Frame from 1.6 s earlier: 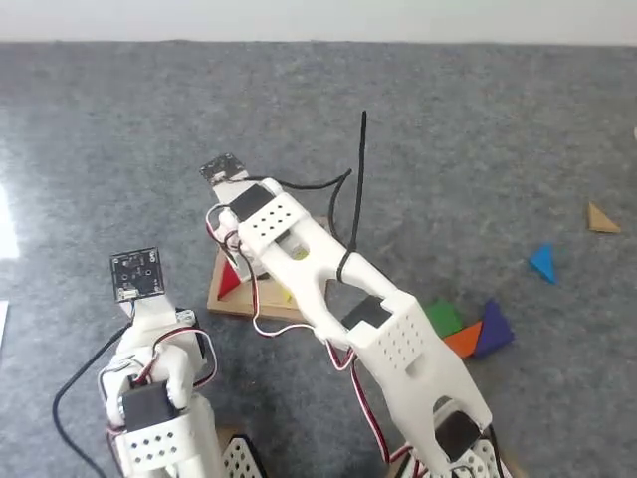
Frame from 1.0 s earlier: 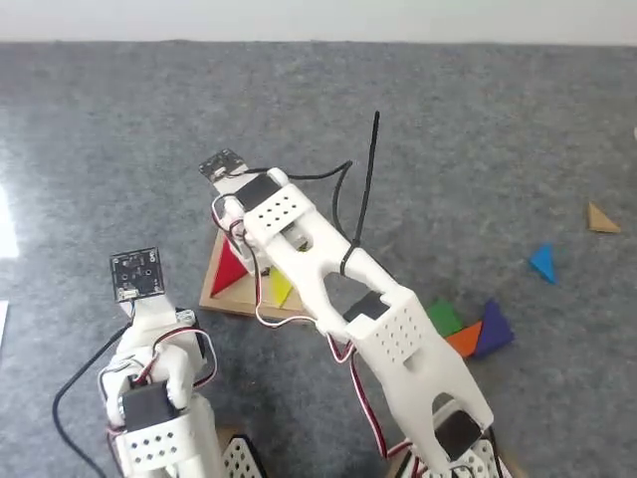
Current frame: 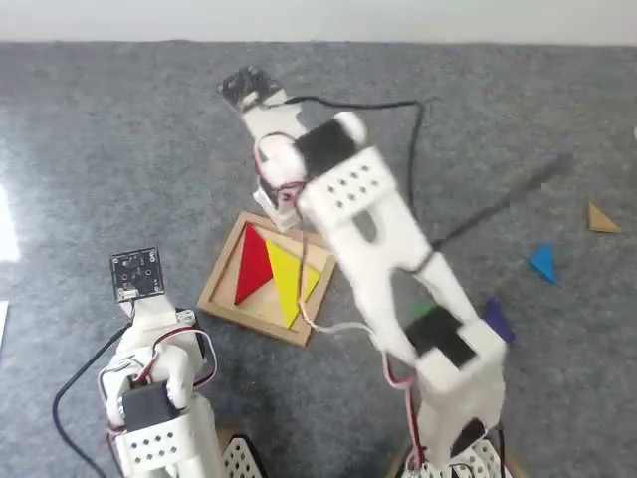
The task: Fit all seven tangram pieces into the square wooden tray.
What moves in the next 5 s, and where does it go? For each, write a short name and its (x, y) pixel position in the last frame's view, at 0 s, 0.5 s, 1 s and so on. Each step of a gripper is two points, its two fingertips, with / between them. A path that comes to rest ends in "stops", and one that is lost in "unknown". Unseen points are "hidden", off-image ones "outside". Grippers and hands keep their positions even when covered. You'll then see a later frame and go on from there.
square wooden tray: (271, 278) (271, 278) (271, 278) (271, 278) (272, 280) (278, 281) (289, 287) (289, 287) (289, 287) (289, 287) (285, 291)
large red triangle: (253, 266) (253, 266) (253, 266) (253, 266) (255, 267) (262, 267) (274, 269) (274, 269) (273, 269) (270, 270) (258, 278)
large yellow triangle: (292, 280) (292, 280) (292, 280) (292, 281) (294, 284) (300, 286) (310, 294) (314, 300) (314, 300) (313, 300) (310, 304)
right gripper: (289, 225)/(309, 211) (280, 249)/(299, 234) (270, 267)/(289, 251) (262, 258)/(280, 244) (267, 253)/(280, 242) (281, 255)/(289, 245) (315, 266)/(322, 256) (346, 281)/(352, 272) (302, 292)/(308, 284) (283, 286)/(289, 278) (273, 299)/(279, 291)

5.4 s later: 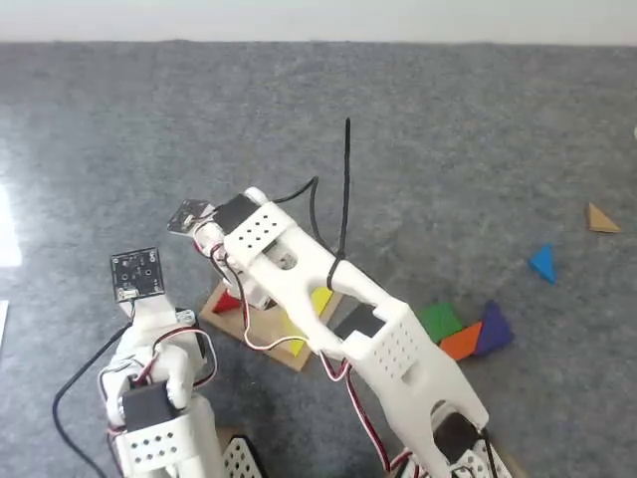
square wooden tray: (278, 298) (283, 303) (287, 307) (288, 308) (288, 308) (288, 308) (287, 308) (287, 311) (289, 320) stops
large red triangle: (247, 285) (251, 290) (254, 294) (255, 294) (255, 294) (255, 294) (255, 294) (254, 298) (257, 308) stops
large yellow triangle: (304, 311) (309, 317) (313, 321) (314, 322) (314, 322) (314, 322) (314, 322) (314, 323) (317, 330) stops
right gripper: (270, 305)/(276, 297) (275, 312)/(281, 304) (280, 310)/(286, 302) (291, 314)/(298, 306) (299, 325)/(306, 318) (283, 340)/(290, 333) (281, 348)/(288, 341) (291, 346)/(297, 338) (297, 350)/(301, 340) (281, 334)/(288, 326) (284, 335)/(291, 327)

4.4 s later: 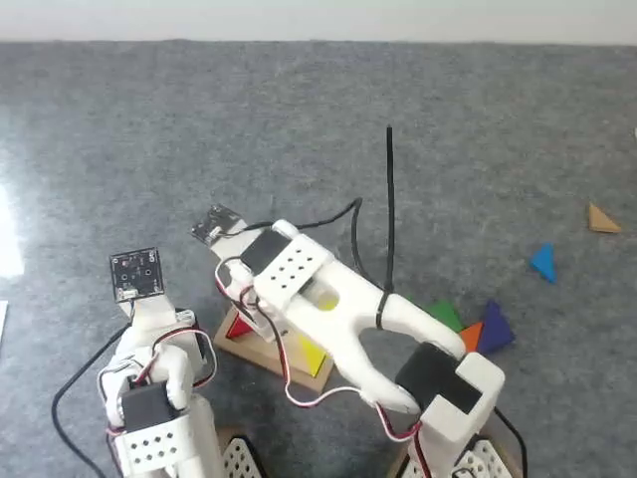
square wooden tray: (289, 321) (289, 321) (289, 321) (292, 316) (300, 305) (308, 291) (315, 277) stops
large red triangle: (256, 308) (256, 308) (256, 308) (260, 305) (269, 298) (277, 288) (283, 280) (284, 280) (285, 280) stops
large yellow triangle: (317, 331) (317, 331) (317, 331) (321, 325) (330, 312) (339, 292) (345, 273) stops
right gripper: (281, 334)/(288, 326) (284, 335)/(291, 327) (287, 336)/(294, 329) (301, 325)/(307, 318) (330, 296)/(337, 288) (336, 272)/(342, 264) (325, 258)/(332, 250) (316, 266)/(324, 260) (308, 274)/(317, 270) (303, 283)/(313, 280) (309, 292)/(318, 286)

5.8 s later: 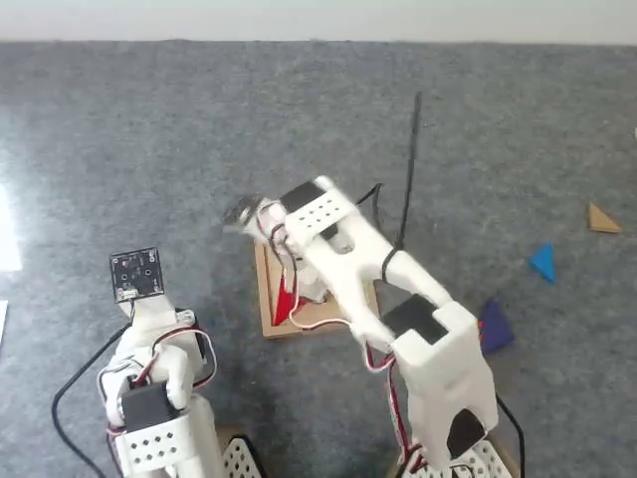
square wooden tray: (315, 277) (315, 277) (311, 278) (294, 282) (281, 285) (280, 284) (280, 284) (288, 289) (301, 296) stops
large red triangle: (291, 284) (288, 281) (283, 279) (264, 277) (249, 276) (248, 275) (248, 275) (257, 278) (271, 283) stops
large yellow triangle: (346, 272) (346, 272) (343, 274) (325, 283) (311, 291) (311, 291) (311, 291) (319, 296) (336, 303) (345, 305) (345, 305)
right gripper: (323, 299)/(328, 290) (312, 304)/(316, 294) (301, 306)/(303, 296) (289, 297)/(293, 288) (280, 291)/(286, 283) (285, 295)/(291, 287) (286, 296)/(292, 288) (295, 292)/(301, 283) (321, 290)/(326, 281) (340, 294)/(346, 285) (329, 284)/(341, 276)

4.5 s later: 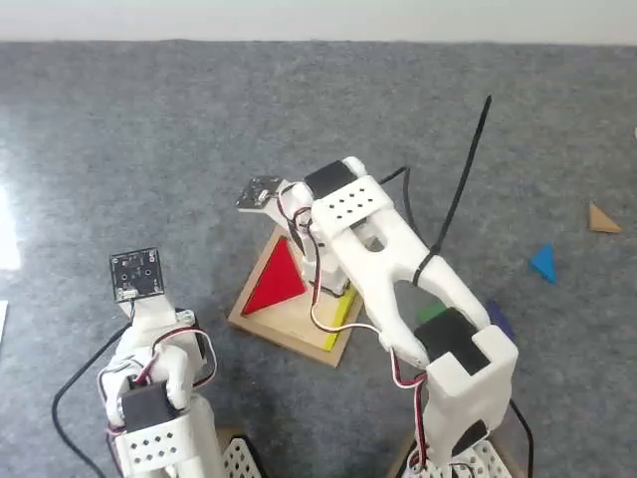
large yellow triangle: (345, 305) (345, 305) (344, 305) (341, 305) (336, 306) (337, 304) (335, 299) (323, 282) (321, 261) (326, 262) (326, 258)
right gripper: (340, 294)/(346, 285) (329, 284)/(341, 276) (318, 274)/(336, 268) (315, 300)/(356, 295) (321, 314)/(358, 299) (327, 316)/(349, 305) (329, 313)/(343, 304) (328, 295)/(336, 283) (337, 273)/(341, 261) (342, 270)/(345, 258) (340, 265)/(343, 253)

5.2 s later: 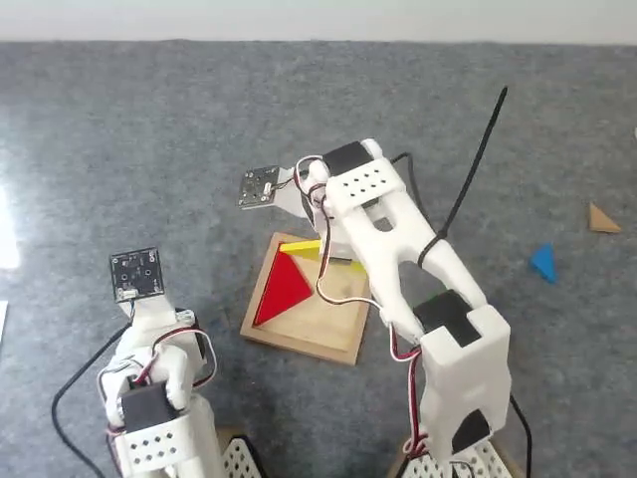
large yellow triangle: (326, 255) (331, 252) (335, 252) (335, 253) (335, 253) (336, 251) (344, 249) (348, 246) stops
right gripper: (340, 262)/(343, 250) (343, 258)/(346, 246) (346, 257)/(349, 245) (346, 257)/(349, 244) (345, 259)/(349, 241) (337, 265)/(346, 233) (331, 263)/(341, 225) (325, 248)/(346, 220) (314, 230)/(355, 220) (316, 238)/(356, 224) (320, 235)/(356, 218)

